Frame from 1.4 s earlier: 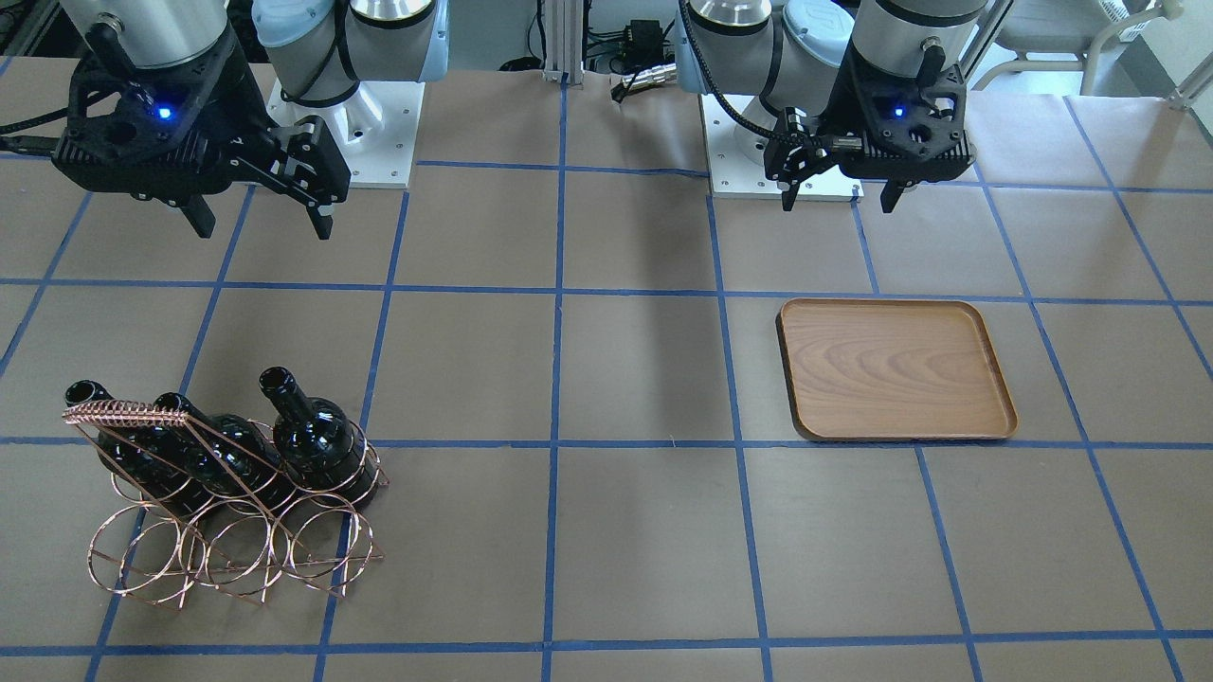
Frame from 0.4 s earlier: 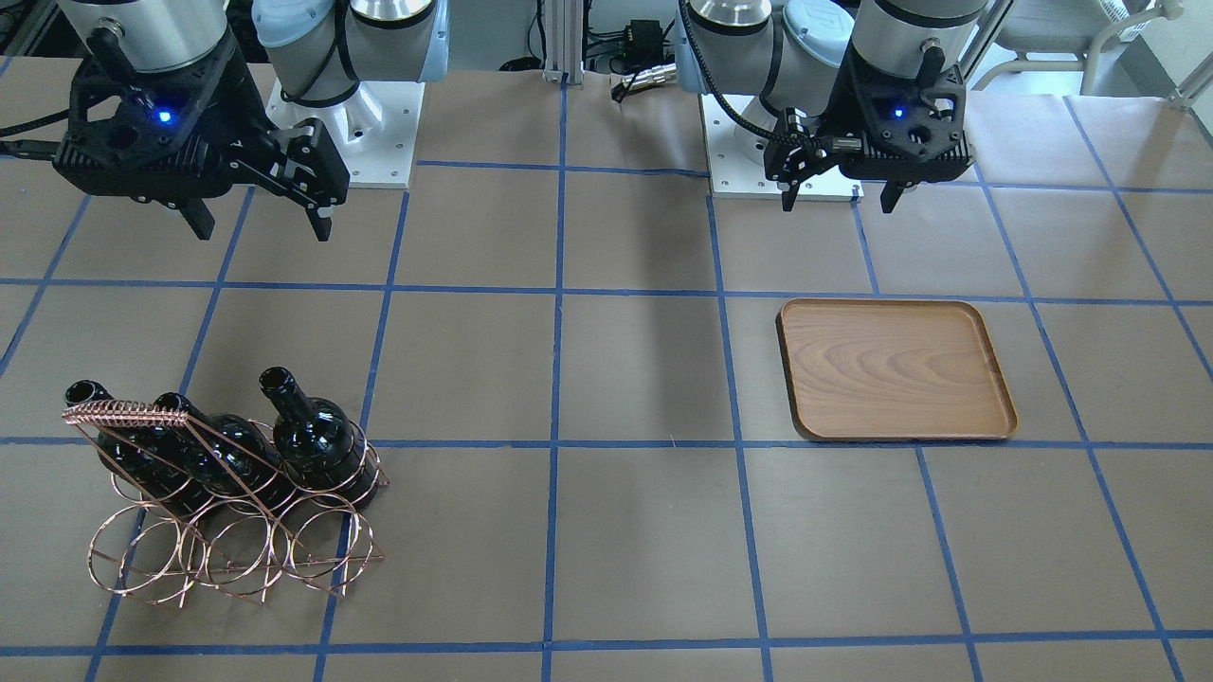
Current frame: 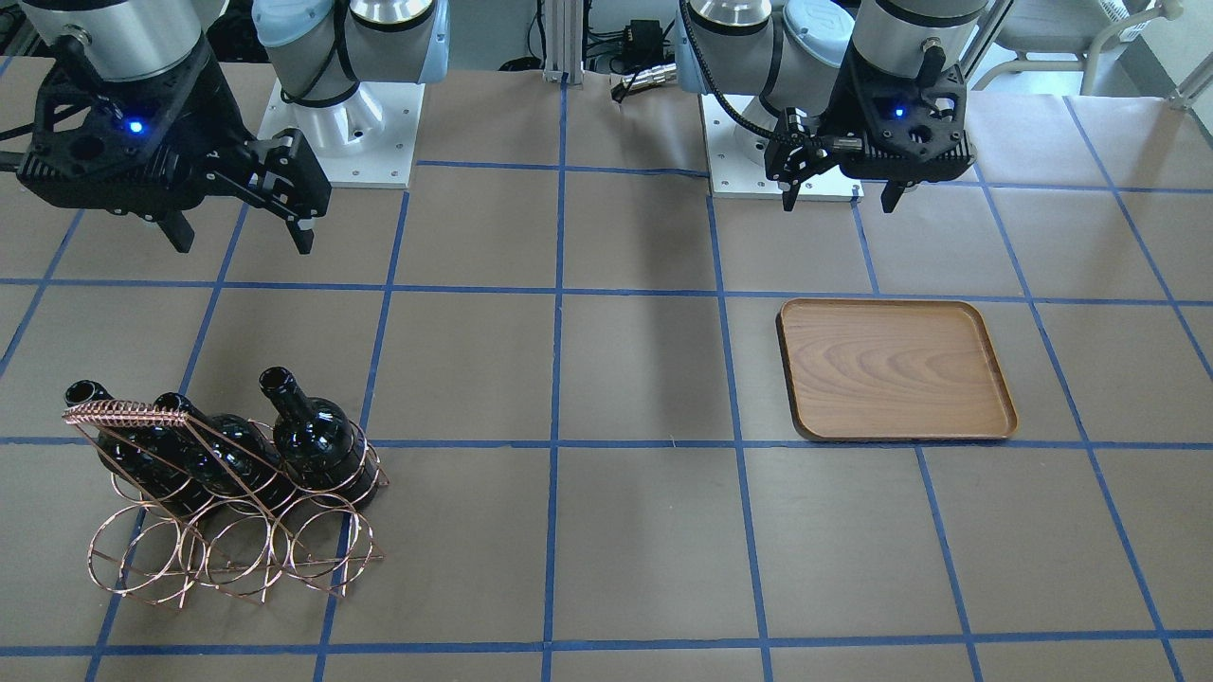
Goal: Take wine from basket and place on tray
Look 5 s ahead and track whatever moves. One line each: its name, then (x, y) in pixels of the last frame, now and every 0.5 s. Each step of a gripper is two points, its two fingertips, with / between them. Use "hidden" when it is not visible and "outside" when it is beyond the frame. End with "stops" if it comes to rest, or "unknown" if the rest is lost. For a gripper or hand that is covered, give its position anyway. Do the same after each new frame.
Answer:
dark wine bottle: (233, 453) (233, 453) (233, 453) (233, 453) (233, 453) (233, 453) (245, 403) (258, 344) (271, 286) (398, 293) (506, 300)
robot's right gripper: (305, 247)/(196, 243) (239, 308)/(130, 304) (236, 394)/(134, 400) (241, 408)/(150, 415) (211, 412)/(153, 416) (201, 413)/(166, 415) (182, 379)/(144, 381) (160, 282)/(119, 282) (244, 221)/(207, 220) (393, 234)/(360, 232) (523, 240)/(494, 237)

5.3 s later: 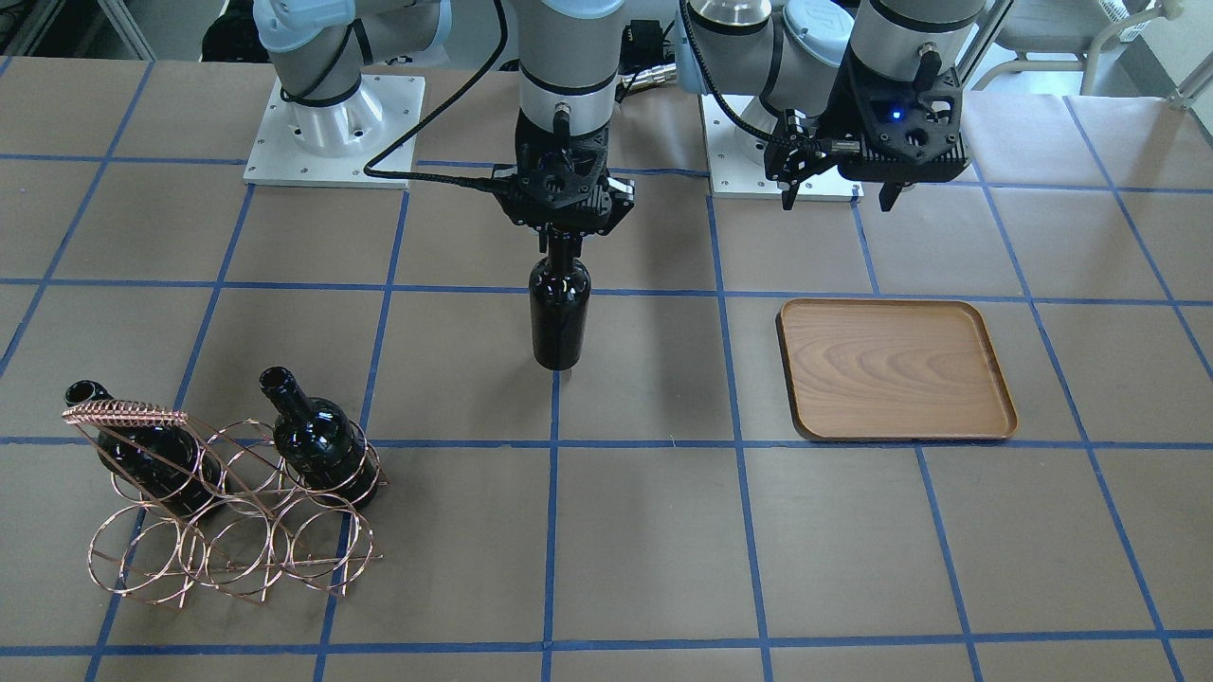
dark wine bottle: (559, 305) (601, 323) (631, 335) (631, 335) (631, 335) (631, 335) (631, 335) (631, 335) (631, 335) (631, 335) (674, 340)
robot's left gripper: (879, 207)/(790, 206) (878, 207)/(789, 206) (878, 207)/(789, 206) (881, 205)/(791, 205) (884, 209)/(794, 209) (860, 217)/(769, 215) (729, 246)/(641, 235) (681, 270)/(601, 256) (676, 290)/(603, 277) (664, 298)/(616, 290) (657, 296)/(630, 292)
robot's right gripper: (572, 249)/(544, 246) (624, 262)/(596, 257) (646, 280)/(619, 275) (656, 282)/(611, 275) (641, 271)/(566, 260) (496, 244)/(407, 236) (369, 200)/(267, 199) (356, 190)/(253, 189) (356, 178)/(253, 177) stops

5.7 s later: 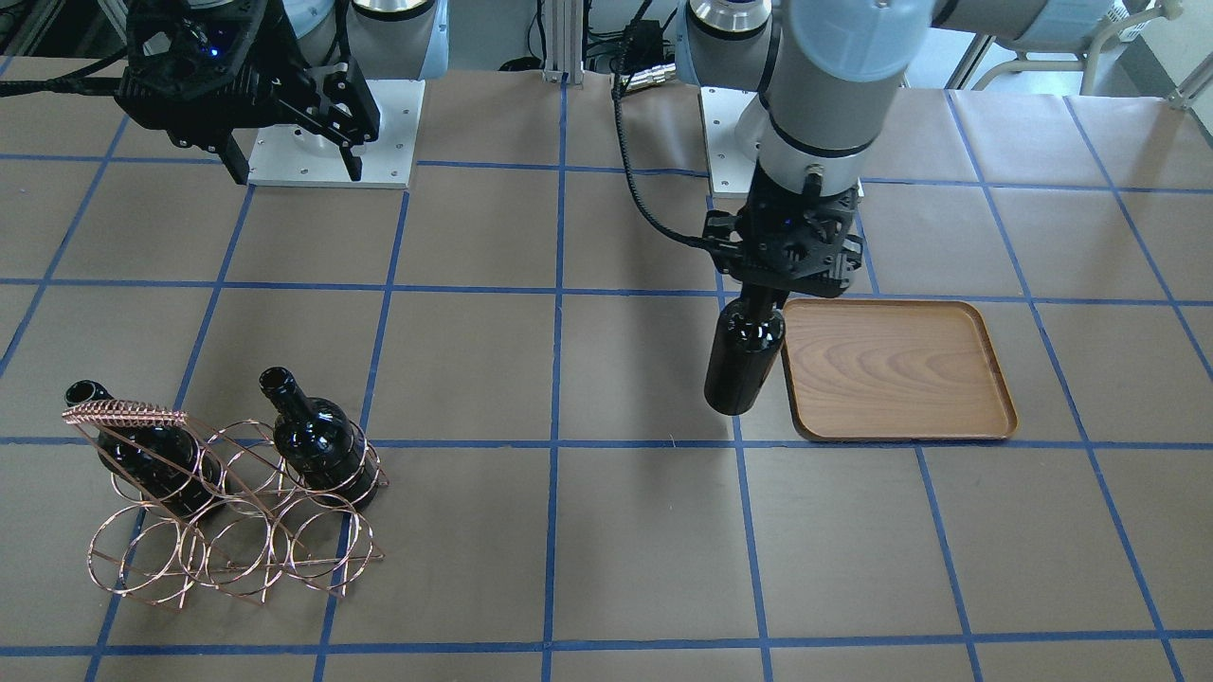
dark wine bottle: (747, 349) (836, 342) (903, 334) (914, 324) (921, 316) stops
robot's left gripper: (776, 302)/(745, 296) (913, 307)/(882, 300) (957, 296)/(929, 288) (986, 282)/(958, 274) (979, 286)/(953, 277) (983, 287)/(957, 279) (991, 284)/(953, 272) (1015, 241)/(938, 227) (993, 213)/(910, 219) (912, 200)/(820, 200) (856, 188)/(764, 182)

